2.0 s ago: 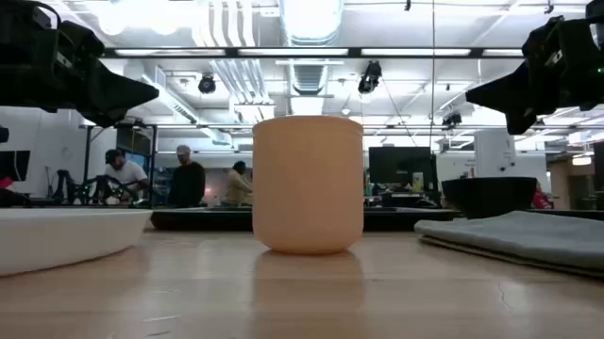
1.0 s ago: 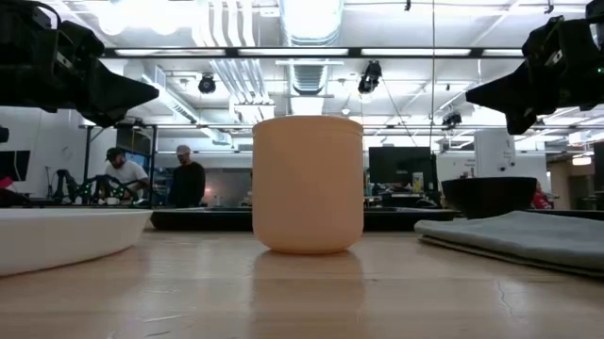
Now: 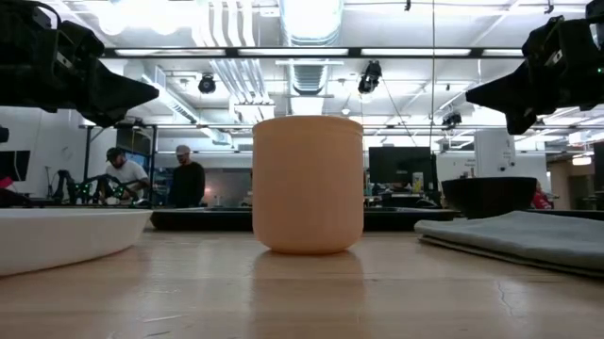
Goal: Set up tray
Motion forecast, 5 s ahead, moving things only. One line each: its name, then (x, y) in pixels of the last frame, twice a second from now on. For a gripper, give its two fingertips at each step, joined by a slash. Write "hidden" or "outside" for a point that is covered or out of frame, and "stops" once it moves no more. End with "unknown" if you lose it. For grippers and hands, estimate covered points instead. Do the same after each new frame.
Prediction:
robot's left gripper: (154, 98)/(154, 98) (154, 98)/(154, 98) (154, 98)/(154, 98) (156, 99)/(153, 84) (165, 49)/(160, 26) (215, 31)/(210, 5) outside outside (319, 51)/(310, 10) (296, 129)/(290, 106) (295, 165)/(297, 146)
robot's right gripper: (466, 98)/(466, 98) (465, 61)/(465, 61) (456, 85)/(456, 85) (454, 97)/(454, 97) (454, 97)/(454, 97) (454, 98)/(454, 98) (455, 98)/(455, 98) (455, 98)/(455, 98) (455, 99)/(455, 99) (456, 106)/(456, 106) (456, 106)/(456, 106)

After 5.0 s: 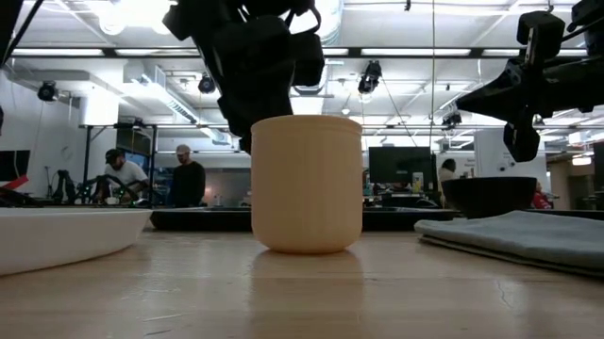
peach cup: (307, 185) (306, 184) (305, 184) (292, 160) (316, 113) (306, 120) (258, 167) (234, 190) stops
robot's left gripper: (295, 165)/(297, 146) (298, 158)/(301, 142) (299, 155)/(300, 145) (296, 149)/(296, 148) (313, 108)/(313, 108) (298, 113)/(298, 113) (247, 154)/(247, 154) (229, 178)/(229, 178) (229, 178)/(230, 179) (230, 146)/(237, 147) (288, 19)/(293, 9)

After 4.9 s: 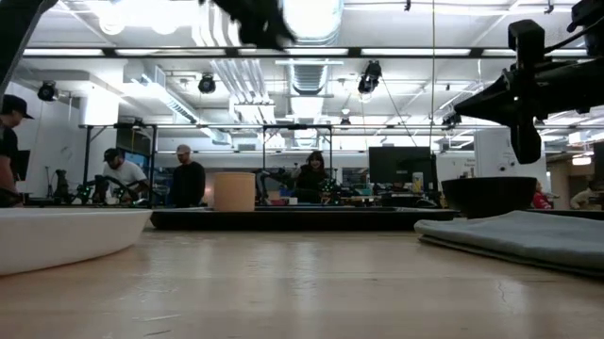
white plate: (45, 238) (45, 238) (45, 238) (45, 238) (45, 238) (45, 238) (45, 238) (51, 239) (67, 240) (114, 185) (178, 90)
robot's left gripper: (281, 46)/(288, 38) outside outside outside outside outside outside outside outside outside outside
robot's right gripper: (454, 112)/(454, 112) (455, 115)/(455, 115) (458, 127)/(458, 127) (459, 131)/(459, 131) (459, 131)/(459, 131) (461, 136)/(461, 136) stops

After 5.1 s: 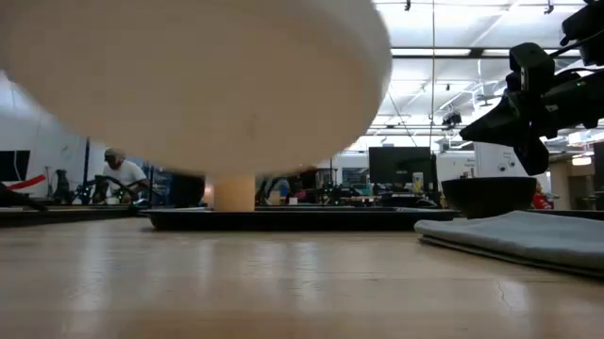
white plate: (191, 72) (272, 106) (327, 144) (314, 186) (307, 201) (307, 205) (307, 208) stops
robot's left gripper: outside (257, 67)/(257, 67) (302, 120)/(302, 120) (277, 180)/(277, 180) (273, 192)/(273, 192) (274, 191)/(273, 192) (293, 149)/(286, 156) (272, 12)/(273, 1) (184, 25)/(184, 25) (149, 48)/(149, 48) (147, 52)/(147, 52)
robot's right gripper: (461, 137)/(461, 137) (461, 137)/(461, 137) (461, 137)/(461, 137) (461, 137)/(461, 137) (461, 137)/(461, 137) (461, 137)/(461, 137) (461, 137)/(461, 137) (458, 128)/(459, 129) (463, 94)/(467, 107) (464, 116)/(470, 120) (472, 155)/(483, 153)

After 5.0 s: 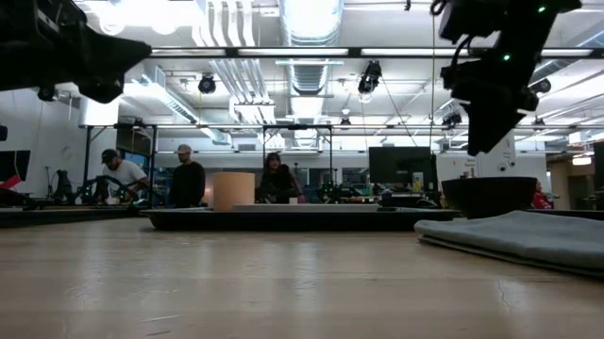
dark bowl: (489, 198) (489, 198) (489, 198) (489, 198) (474, 187) (460, 177) (434, 162) (360, 158) (318, 170) (308, 181) (304, 185)
robot's right gripper: (472, 155)/(483, 153) (442, 159)/(459, 157) (438, 179)/(459, 175) (451, 199)/(469, 194) (458, 200)/(465, 198) (465, 197)/(465, 197) (404, 155)/(404, 155) (334, 152)/(334, 152) (298, 165)/(298, 165) (294, 180)/(294, 180) (291, 182)/(293, 182)

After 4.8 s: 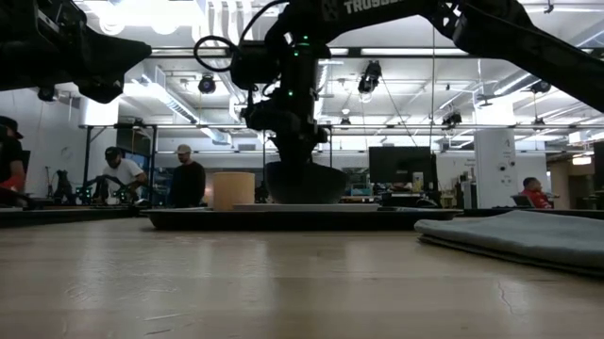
robot's right gripper: (293, 182)/(293, 182) (288, 163)/(299, 164) (327, 80)/(340, 87) (472, 56)/(486, 66) (582, 131)/outside outside outside outside outside outside outside

